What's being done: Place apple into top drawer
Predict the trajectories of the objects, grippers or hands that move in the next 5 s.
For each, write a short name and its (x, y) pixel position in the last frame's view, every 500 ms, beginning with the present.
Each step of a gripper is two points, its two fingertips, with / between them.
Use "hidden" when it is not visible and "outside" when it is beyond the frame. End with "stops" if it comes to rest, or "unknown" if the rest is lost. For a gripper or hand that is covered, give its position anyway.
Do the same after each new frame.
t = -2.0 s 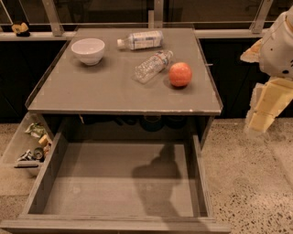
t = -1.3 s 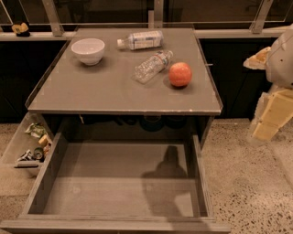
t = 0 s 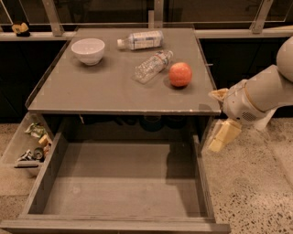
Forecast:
robot gripper with yellow fingers: (209, 94)/(210, 151) (205, 80)/(205, 131) (201, 65)/(199, 111) (195, 55)/(194, 100) (195, 49)/(194, 94) (181, 59)/(185, 98) (174, 64)/(182, 101) (174, 65)/(181, 101) (174, 65)/(179, 100) (173, 66)/(178, 98) (172, 68)/(175, 94)

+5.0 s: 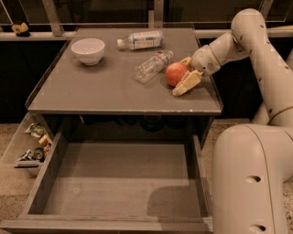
red apple: (177, 75) (176, 71) (174, 63) (179, 46) (199, 27) (209, 3) (210, 0) (201, 2) (190, 45) (181, 97) (181, 115)
robot gripper with yellow fingers: (172, 68)/(175, 94) (171, 65)/(174, 89) (168, 57)/(171, 79) (173, 40)/(175, 65) (192, 18)/(194, 50) (200, 0)/(195, 30) (200, 0)/(190, 22) (194, 0)/(181, 31) (188, 28)/(170, 80) (181, 69)/(162, 132) (180, 89)/(164, 146)

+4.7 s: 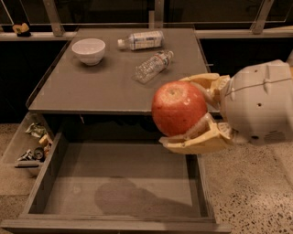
red apple: (179, 109) (182, 118) (182, 154) (181, 185) (178, 181) (173, 171) (170, 179) (166, 188) (166, 180) (164, 173) (163, 170)
robot gripper with yellow fingers: (179, 82)/(162, 142) (181, 92)/(165, 148) (180, 131)/(166, 180) (178, 164)/(166, 208) (176, 160)/(164, 202) (171, 155)/(161, 189) (168, 163)/(159, 197) (166, 174)/(155, 205) (167, 167)/(157, 196) (164, 160)/(155, 189) (163, 157)/(154, 186)

